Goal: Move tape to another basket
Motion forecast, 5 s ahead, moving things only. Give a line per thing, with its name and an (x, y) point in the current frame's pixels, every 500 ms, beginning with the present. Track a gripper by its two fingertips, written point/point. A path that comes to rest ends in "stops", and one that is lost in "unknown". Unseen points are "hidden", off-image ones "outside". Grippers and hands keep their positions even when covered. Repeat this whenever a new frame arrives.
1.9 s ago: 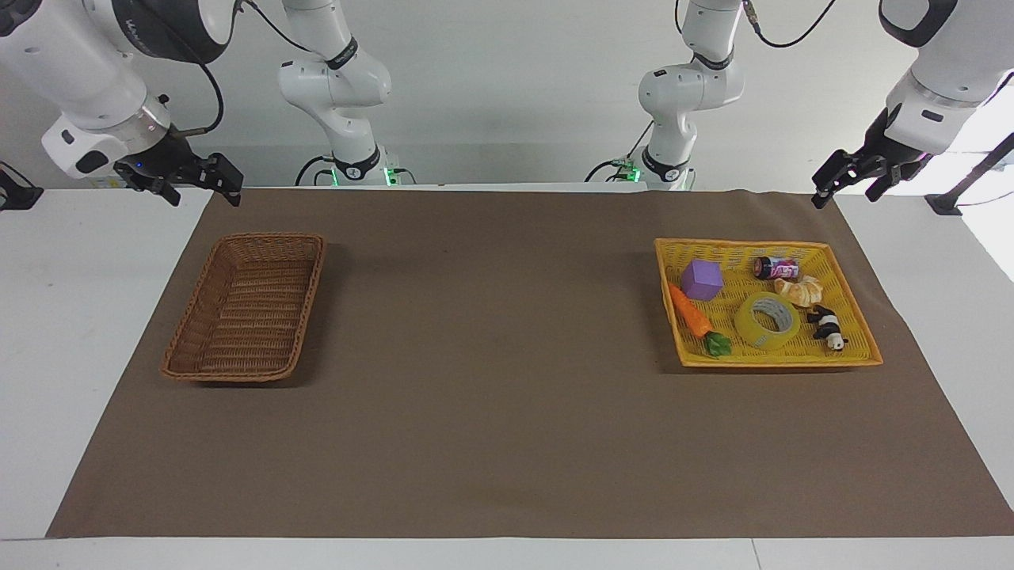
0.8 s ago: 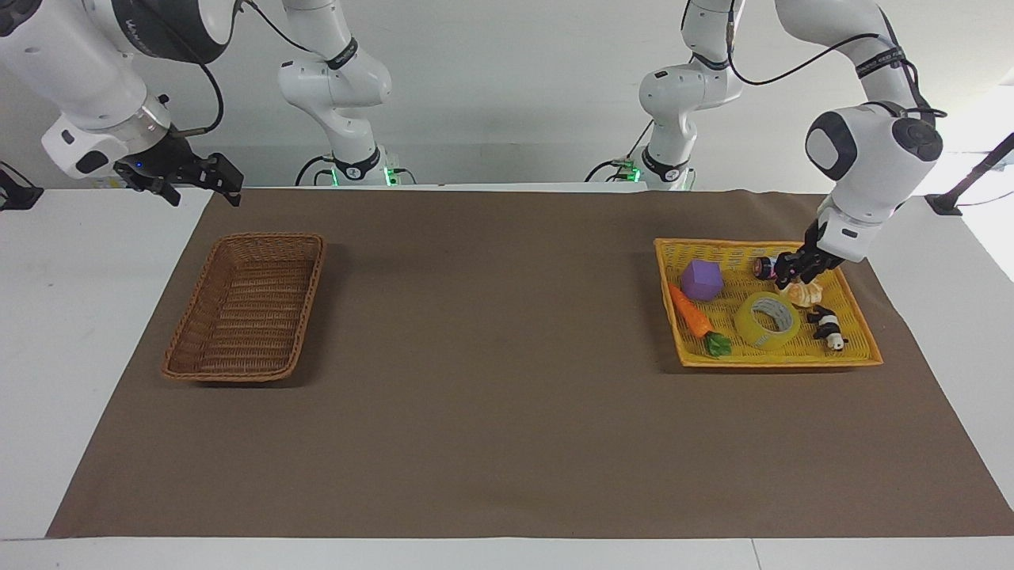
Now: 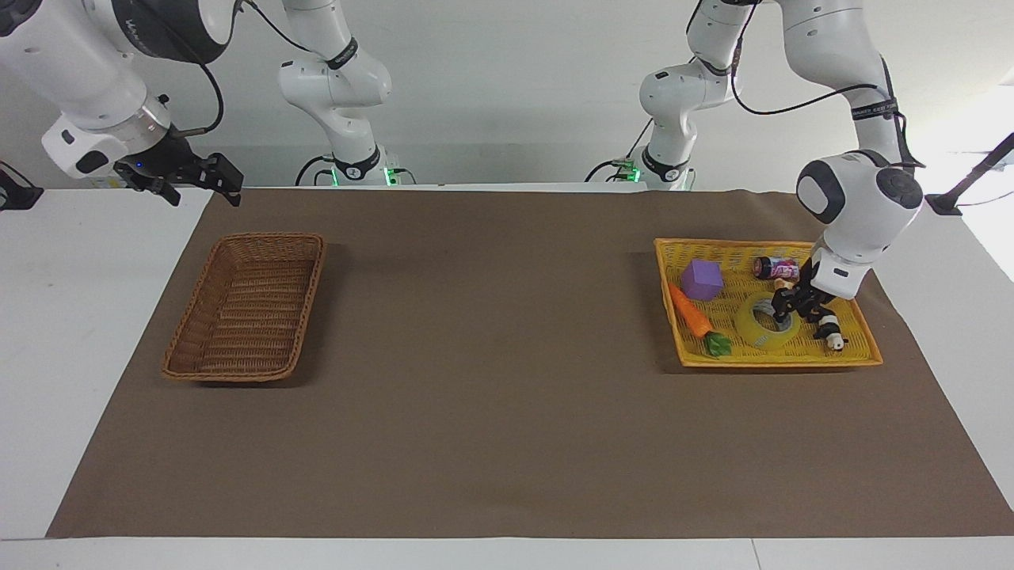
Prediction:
yellow tape roll: (767, 321) (767, 322) (764, 325) (743, 315) (635, 279) (591, 263) (563, 248) (556, 237) (551, 232) stops
robot's left gripper: (780, 320)/(802, 314) (773, 326)/(795, 322) (776, 329)/(786, 328) (786, 322)/(795, 320) (613, 277)/(623, 277) (564, 260)/(574, 259) (582, 257)/(592, 256) (572, 246)/(582, 246) (564, 242)/(574, 242) stops
robot's right gripper: (179, 201)/(235, 201) (179, 201)/(235, 201) (179, 201)/(235, 201) (179, 201)/(235, 201) (179, 201)/(235, 201) (179, 201)/(235, 201) (238, 212)/(286, 199) (349, 232)/(384, 205) (443, 237)/(475, 210) (498, 238)/(519, 213) (519, 236)/(540, 212)

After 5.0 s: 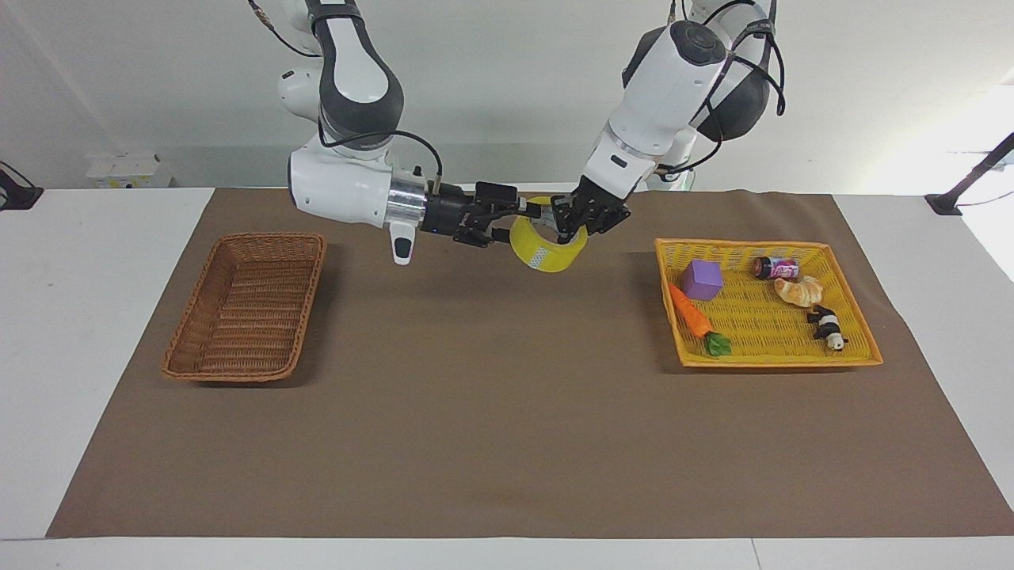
yellow tape roll: (548, 234) (550, 234) (551, 236) (551, 233) (551, 233) (550, 233) (525, 244) (371, 269) (295, 271) (264, 277) (260, 284)
robot's left gripper: (563, 246)/(573, 246) (564, 246)/(574, 246) (565, 247)/(575, 247) (565, 244)/(575, 244) (564, 240)/(577, 239) (598, 201)/(644, 198) (760, 178)/(810, 171) (832, 159)/(881, 155) (828, 160)/(878, 156) (850, 167)/(906, 159) (822, 198)/(876, 190)
robot's right gripper: (519, 237)/(539, 212) (517, 241)/(537, 212) (519, 240)/(538, 214) (527, 235)/(539, 218) (528, 234)/(539, 216) (526, 235)/(537, 218) (507, 245)/(519, 228) (369, 270)/(379, 255) (256, 265)/(267, 251) (242, 278)/(252, 264) (241, 286)/(251, 272)

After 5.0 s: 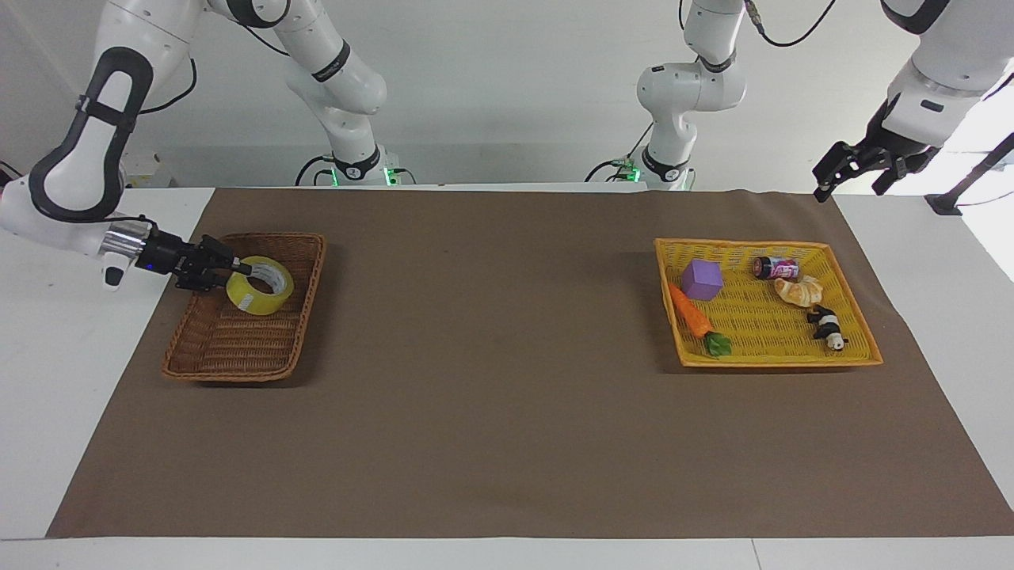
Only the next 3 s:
robot's left gripper: (820, 201)/(874, 194) (809, 205)/(865, 199) (803, 208)/(859, 203) stops
robot's right gripper: (241, 286)/(251, 272) (244, 288)/(254, 274) (244, 291)/(257, 274) (221, 300)/(250, 272) (193, 284)/(238, 259) (194, 228)/(250, 217) (184, 214)/(243, 209)

